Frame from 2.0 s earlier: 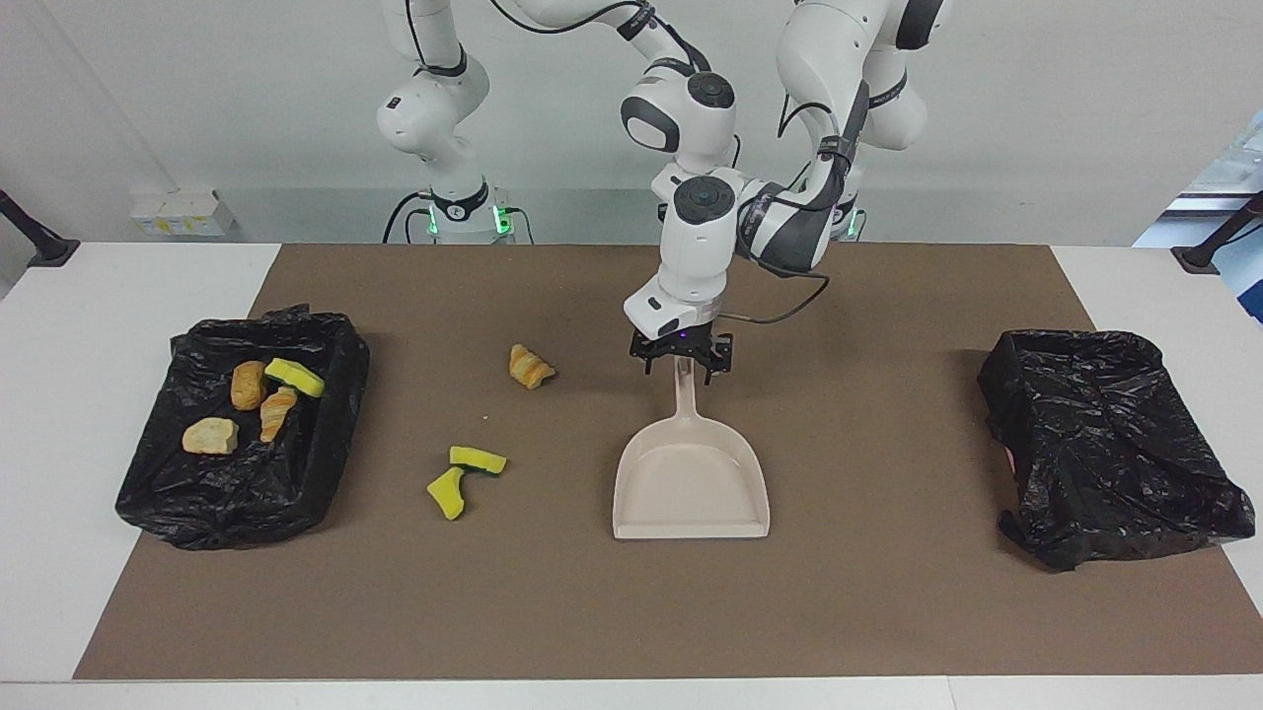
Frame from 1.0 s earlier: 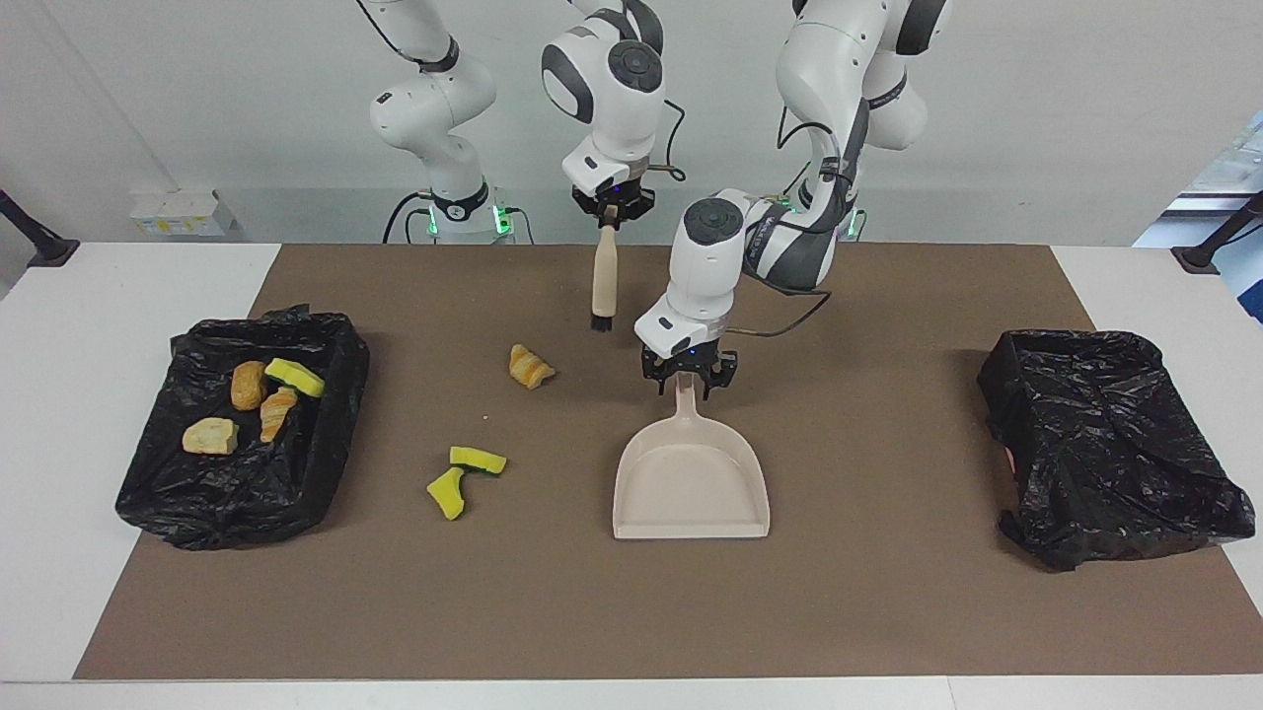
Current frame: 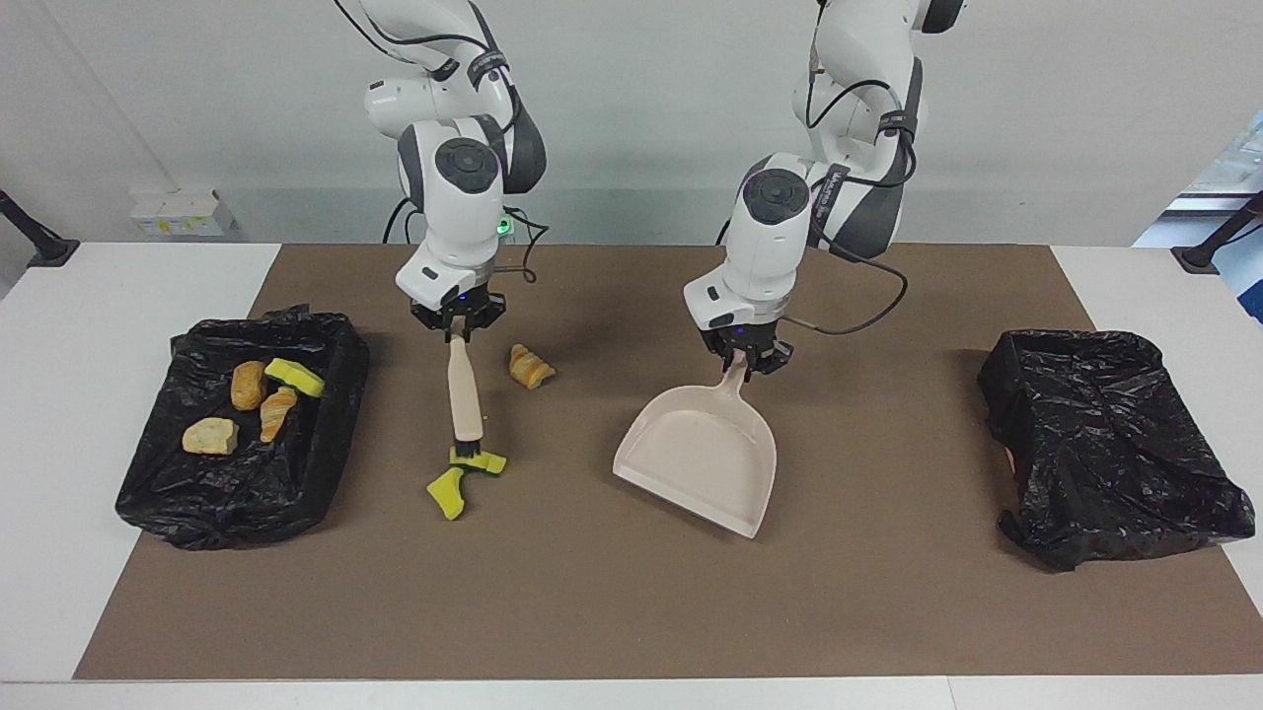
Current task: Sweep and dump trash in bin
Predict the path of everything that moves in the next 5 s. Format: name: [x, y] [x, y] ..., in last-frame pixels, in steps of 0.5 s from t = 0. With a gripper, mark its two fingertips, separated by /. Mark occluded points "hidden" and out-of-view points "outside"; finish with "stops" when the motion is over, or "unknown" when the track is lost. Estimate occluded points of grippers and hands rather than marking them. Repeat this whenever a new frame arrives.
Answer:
beige dustpan: [701, 452] [687, 414] [664, 376] [655, 362] [657, 364] [654, 363] [645, 356] [636, 347] [640, 348] [649, 350] [691, 364]
beige hand brush: [464, 394] [411, 447] [446, 447] [524, 419] [603, 373] [578, 351] [505, 352] [481, 359] [558, 349] stops
yellow-green sponge piece: [478, 460] [478, 460] [494, 446] [558, 408] [625, 355] [641, 338] [634, 334] [626, 325] [632, 324] [650, 328] [693, 341]
yellow-green sponge piece: [446, 491] [446, 491] [481, 473] [557, 432] [637, 378] [660, 363] [652, 359] [642, 351] [648, 351] [668, 351] [714, 363]
croissant piece: [531, 367] [531, 367] [531, 367] [531, 368] [532, 367] [533, 367] [533, 367] [540, 366] [589, 361] [634, 367] [685, 382]
robot's left gripper: [728, 371]/[747, 379] [736, 344]/[751, 355] [715, 308]/[725, 320] [712, 309]/[722, 320] [713, 313]/[723, 325] [715, 318]/[723, 331] [710, 315]/[718, 328] [699, 309]/[705, 321] [704, 311]/[710, 323] [711, 315]/[717, 328] [762, 331]/[769, 345]
robot's right gripper: [452, 338]/[467, 338] [395, 397]/[411, 396] [417, 402]/[433, 400] [491, 380]/[505, 376] [582, 326]/[594, 321] [565, 299]/[579, 294] [504, 299]/[518, 301] [472, 311]/[486, 311] [561, 300]/[574, 298] [565, 299]/[578, 297] [540, 295]/[554, 293]

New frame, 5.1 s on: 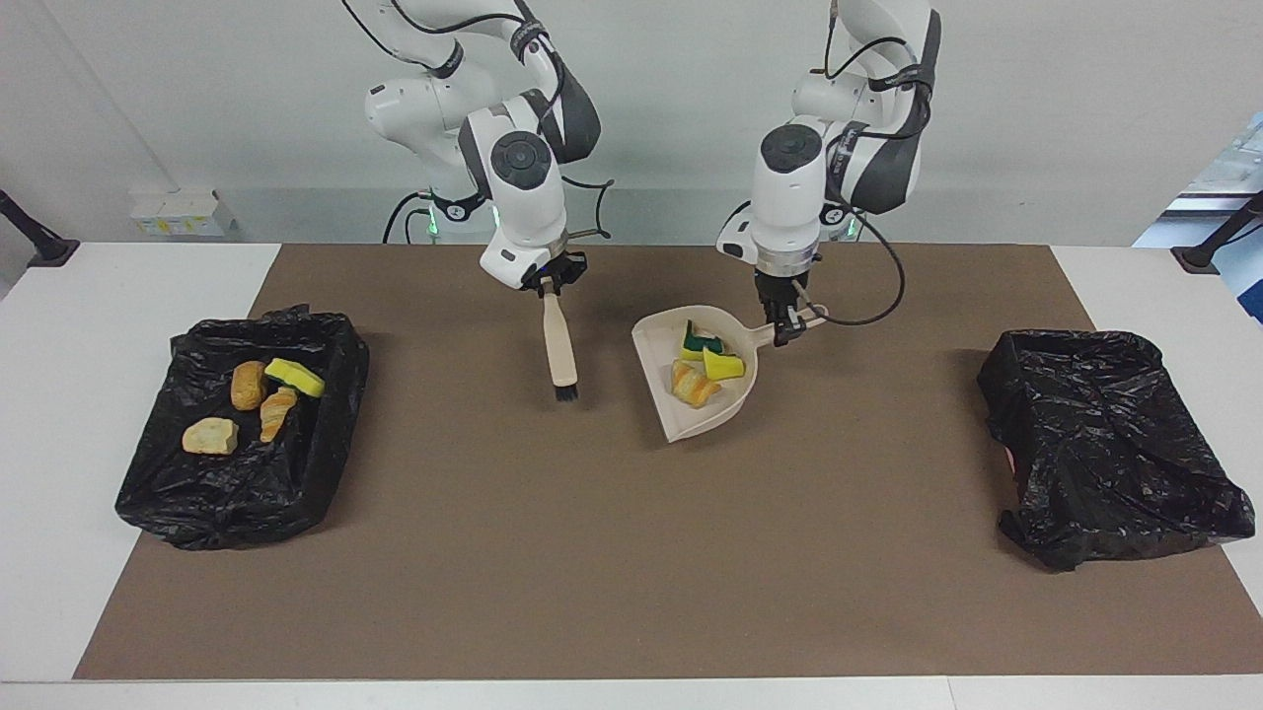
beige dustpan: [699, 367] [831, 372] [989, 389] [1133, 394] [1187, 400] [1206, 397] [1171, 396] [1130, 395] [1090, 395] [973, 421] [850, 447]
beige hand brush: [558, 341] [621, 324] [666, 320] [672, 311] stops
yellow-green sponge piece: [701, 343] [823, 347] [969, 362] [1111, 364] [1165, 371] [1161, 374] hidden hidden hidden [1093, 381] [1093, 381]
yellow-green sponge piece: [722, 365] [856, 369] [1015, 382] [1160, 389] [1209, 396] [1193, 406] hidden hidden hidden [1129, 406] [1129, 406]
croissant piece: [693, 385] [828, 392] [989, 411] [1126, 416] [1167, 424] [1084, 450] hidden hidden hidden [1079, 454] [1079, 454]
robot's left gripper: [776, 331]/[784, 345] [911, 328]/[923, 342] [1073, 337]/[1091, 352] [1248, 340]/outside outside outside outside outside [1194, 321]/[1212, 338] [1040, 345]/[1060, 359] [873, 364]/[894, 372]
robot's right gripper: [543, 294]/[557, 292] [604, 280]/[617, 279] [652, 284]/[668, 283] [636, 273]/[685, 271] [576, 265]/[633, 261] [448, 287]/[513, 275] [318, 293]/[390, 285] [272, 282]/[345, 280] [284, 277]/[356, 275] stops

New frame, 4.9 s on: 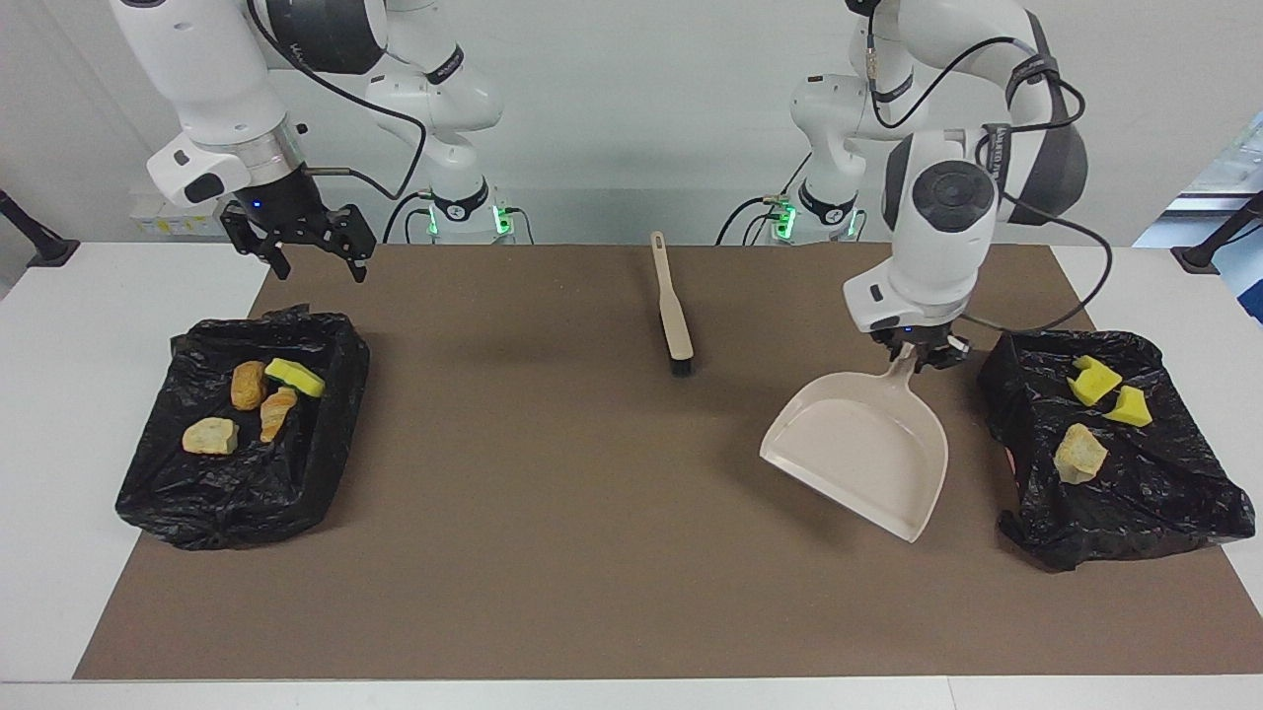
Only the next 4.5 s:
beige dustpan: [862, 444] [774, 467] [718, 483] [697, 489] stops
robot's left gripper: [899, 359]/[920, 368] [768, 384]/[788, 388] [713, 394]/[732, 396] [678, 414]/[697, 414] [673, 412]/[702, 411] [730, 391]/[790, 389] [852, 319]/[919, 324] [952, 237]/[1027, 244] stops

